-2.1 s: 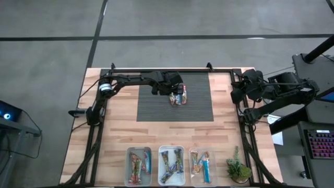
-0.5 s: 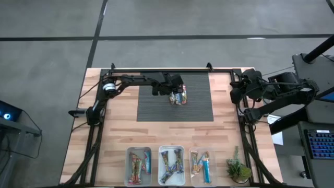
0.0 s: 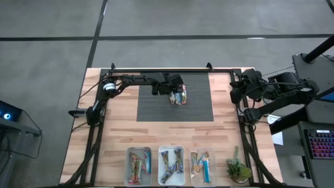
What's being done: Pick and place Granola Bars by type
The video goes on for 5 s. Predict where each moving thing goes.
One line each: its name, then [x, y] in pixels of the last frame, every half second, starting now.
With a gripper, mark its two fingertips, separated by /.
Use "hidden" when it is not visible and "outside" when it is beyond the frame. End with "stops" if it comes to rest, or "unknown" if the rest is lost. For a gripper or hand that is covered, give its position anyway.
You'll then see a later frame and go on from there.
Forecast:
light blue and tan granola bar: [173, 96] [173, 96] [173, 96] [172, 96] [172, 96] [172, 96] [172, 96] [172, 96] [172, 95] [176, 89] [175, 103]
robot's left gripper: [168, 92]/[173, 91] [168, 91]/[173, 91] [168, 93]/[173, 92] [168, 93]/[173, 92] [169, 93]/[173, 93] [170, 93]/[172, 93] [170, 93]/[172, 93] [171, 93]/[173, 93] [171, 92]/[172, 92] [177, 86]/[178, 86] [178, 98]/[180, 99]

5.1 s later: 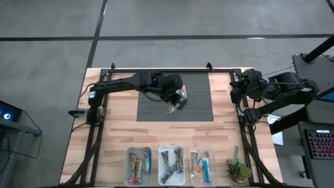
light blue and tan granola bar: [175, 104] [168, 128] [181, 141] [190, 150] [193, 151] [204, 158] [209, 163] [204, 165] [203, 167] [202, 167] [204, 161]
robot's left gripper: [178, 100]/[179, 101] [170, 124]/[171, 125] [185, 142]/[186, 142] [190, 150]/[191, 150] [191, 146]/[191, 146] [205, 155]/[206, 155] [210, 159]/[211, 159] [204, 161]/[205, 160] stops

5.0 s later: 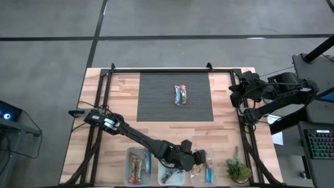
robot's left gripper: [202, 161]/[206, 160] [203, 161]/[205, 160] [205, 160]/[205, 160] [206, 140]/[206, 140] [189, 108]/[189, 108] [181, 91]/[181, 91] [175, 89]/[175, 89] [159, 84]/[159, 84] [147, 90]/[147, 90] [143, 88]/[143, 88] [143, 85]/[143, 85]
robot's right gripper: [229, 88]/[229, 88] [229, 88]/[229, 88] [229, 88]/[229, 88] [229, 89]/[229, 89] [228, 94]/[228, 94] [218, 96]/[218, 96] [205, 92]/[205, 92] [198, 88]/[198, 88] [192, 84]/[192, 84] [187, 84]/[187, 84] [184, 86]/[186, 86]

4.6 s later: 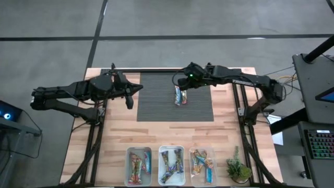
robot's right gripper: [187, 84]/[187, 84] [184, 87]/[186, 86] [183, 86]/[191, 85] [182, 88]/[191, 88] [184, 91]/[193, 90] [184, 94]/[193, 92] [183, 95]/[191, 94] [177, 98]/[185, 96] [179, 98]/[188, 96] stops

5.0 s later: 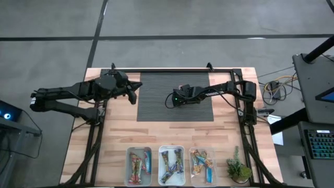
pink granola bar: [183, 95] [183, 95] [183, 94] [183, 94] [183, 93] [182, 90] [179, 96] [176, 111] [163, 128] [150, 146] [137, 163]
robot's right gripper: [180, 100]/[188, 98] [181, 100]/[187, 99] [182, 100]/[186, 99] [183, 100]/[185, 100] [183, 100]/[185, 100] [184, 94]/[186, 94] [181, 99]/[182, 98] [178, 117]/[179, 116] [166, 131]/[167, 130] [157, 154]/[158, 153] [139, 172]/[140, 171]

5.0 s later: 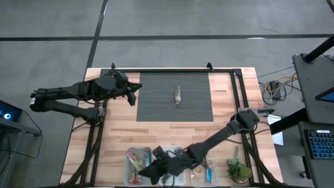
pink granola bar: [137, 163] [130, 163] [133, 160] [137, 162] [140, 165] [142, 165] [143, 165] [143, 167] [143, 169] [143, 171] [141, 174]
robot's right gripper: [139, 172]/[140, 171] [130, 172]/[131, 172] [131, 168]/[133, 168] [137, 172]/[138, 172] [138, 173]/[140, 173] [139, 173]/[141, 173] [141, 173]/[143, 174] [141, 173]/[143, 173] [139, 170]/[144, 171] [137, 171]/[142, 172] [136, 170]/[141, 170]

